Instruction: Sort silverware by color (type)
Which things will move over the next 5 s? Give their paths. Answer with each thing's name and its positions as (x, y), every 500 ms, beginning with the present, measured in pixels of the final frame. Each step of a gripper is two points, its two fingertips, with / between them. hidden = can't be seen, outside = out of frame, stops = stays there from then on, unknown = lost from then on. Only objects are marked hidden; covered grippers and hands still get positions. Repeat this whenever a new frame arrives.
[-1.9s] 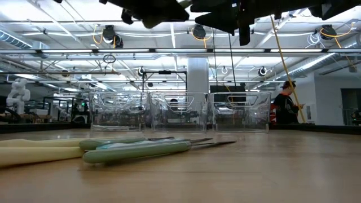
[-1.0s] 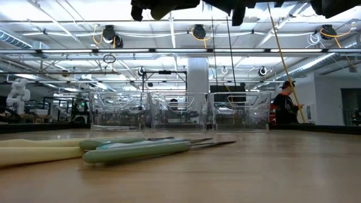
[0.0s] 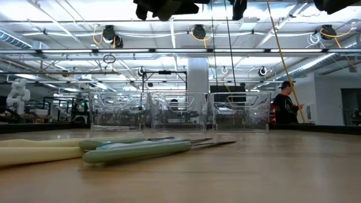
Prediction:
green-handled knife: (180, 0) (203, 1) (203, 1) (203, 0) (203, 0) (204, 0) (205, 0) (205, 0) (205, 0) (235, 48) (273, 109)
robot's left gripper: (200, 8)/outside (186, 23)/(196, 15) (186, 28)/(196, 22) (193, 27)/(197, 24) (199, 20)/(203, 17) (203, 15)/(204, 13) (203, 13)/(204, 12) (206, 5)/(208, 3) (197, 20)/(205, 13) (191, 27)/(202, 17) (187, 30)/(198, 22)

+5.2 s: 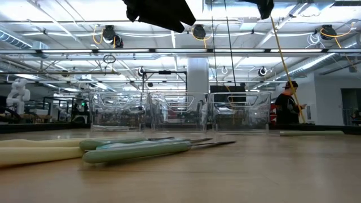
green-handled knife: (288, 133) (285, 133) (285, 133) (285, 133) (285, 133) (282, 133) (271, 132) (271, 132) (271, 132) (268, 132) (266, 131)
robot's left gripper: (185, 29)/(195, 21) (188, 25)/(195, 15) (190, 29)/(197, 18) (184, 34)/(190, 23) (183, 32)/(188, 21) stops
robot's right gripper: outside (260, 54)/(260, 54) (291, 99)/(287, 96) (313, 122)/(303, 115) (314, 134)/(305, 128) (312, 138)/(307, 135) (304, 140)/(303, 139) (305, 140)/(304, 139) (302, 136)/(301, 135) (296, 137)/(293, 135) (298, 136)/(297, 136)

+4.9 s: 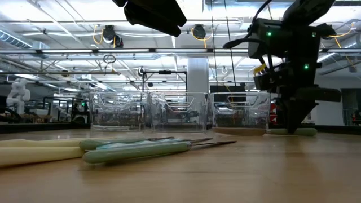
green-handled knife: (265, 131) (272, 131) (273, 132) (271, 132) (271, 134) (269, 134) (275, 135) (274, 135) (272, 134) (269, 134) (267, 134)
robot's left gripper: (182, 34)/(186, 23) (182, 34)/(187, 23) (184, 36)/(190, 25) (190, 52)/(196, 47) (192, 58)/(198, 53) (195, 55)/(200, 51) (223, 94)/(230, 102) (227, 113)/(234, 122) (223, 127)/(227, 136) (223, 129)/(224, 136) (224, 130)/(225, 137)
robot's right gripper: (294, 136)/(294, 136) (300, 132)/(299, 132) (298, 129)/(298, 129) (298, 132)/(298, 132) (299, 136)/(297, 135) (302, 136)/(302, 136) (304, 132)/(304, 132) (298, 132)/(298, 132) (296, 131)/(296, 131) (305, 132)/(305, 132) (318, 133)/(318, 133)

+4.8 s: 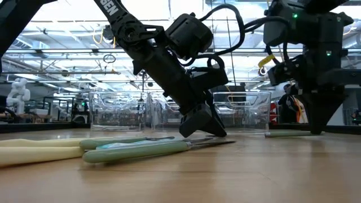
green-handled knife: (267, 134) (267, 134) (266, 134) (259, 134) stops
robot's left gripper: (224, 129)/(225, 136) (220, 138)/(220, 142) (218, 141)/(217, 142) (216, 135)/(216, 136) (215, 135)/(215, 136) (220, 129)/(219, 134) (217, 128)/(216, 135) (215, 130)/(214, 136) (215, 130)/(214, 136) (224, 122)/(223, 129) (229, 122)/(228, 128)
robot's right gripper: (316, 133)/(316, 133) (313, 130)/(312, 130) (292, 113)/(290, 111) (291, 119)/(288, 115) (307, 130)/(307, 130) (312, 140)/(311, 140) (296, 124)/(295, 124) (300, 130)/(295, 125) (314, 145)/(312, 142) (314, 140)/(314, 140) (313, 140)/(313, 140)

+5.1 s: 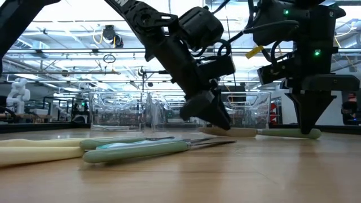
green-handled knife: (259, 133) (257, 133) (253, 132) (250, 132) (250, 123) (248, 100) (246, 61) (201, 21) (199, 24) (210, 37) (222, 51)
robot's left gripper: (230, 123)/(229, 129) (226, 137)/(226, 137) (223, 136)/(223, 136) (221, 135)/(221, 136) (211, 127)/(212, 132) (182, 90)/(182, 91) (128, 56)/(125, 57) (126, 24)/(126, 19) (134, 27)/(137, 23) (136, 32)/(139, 28) (140, 37)/(143, 34)
robot's right gripper: (312, 140)/(312, 140) (305, 136)/(305, 136) (281, 125)/(278, 121) (292, 139)/(290, 137) (294, 133)/(293, 132) (293, 107)/(292, 107) (298, 72)/(297, 72) (212, 41)/(212, 41) (205, 48)/(205, 48) (228, 49)/(229, 49) (232, 65)/(234, 65)

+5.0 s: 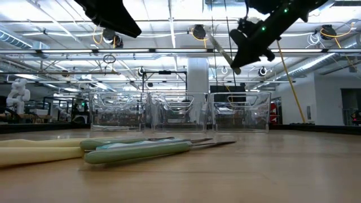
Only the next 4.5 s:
green-handled knife: (222, 51) (228, 79) (236, 93) (240, 99) (242, 100) (244, 100) (245, 118) (246, 129) stops
clear plastic bin: (240, 112) (240, 112) (240, 112) (242, 112) (246, 112) (249, 112) stops
robot's left gripper: (140, 37)/(143, 34) (146, 36)/(150, 34) (148, 39)/(152, 36) (147, 38)/(152, 35) (147, 39)/(151, 35) (148, 42)/(152, 38) stops
robot's right gripper: (232, 65)/(234, 65) (240, 89)/(241, 89) (248, 103)/(249, 103) (250, 111)/(252, 110) (250, 108)/(252, 107) (255, 97)/(257, 97) (254, 94)/(256, 94) (283, 73)/(285, 72) (295, 101)/(295, 101) (277, 95)/(277, 95)

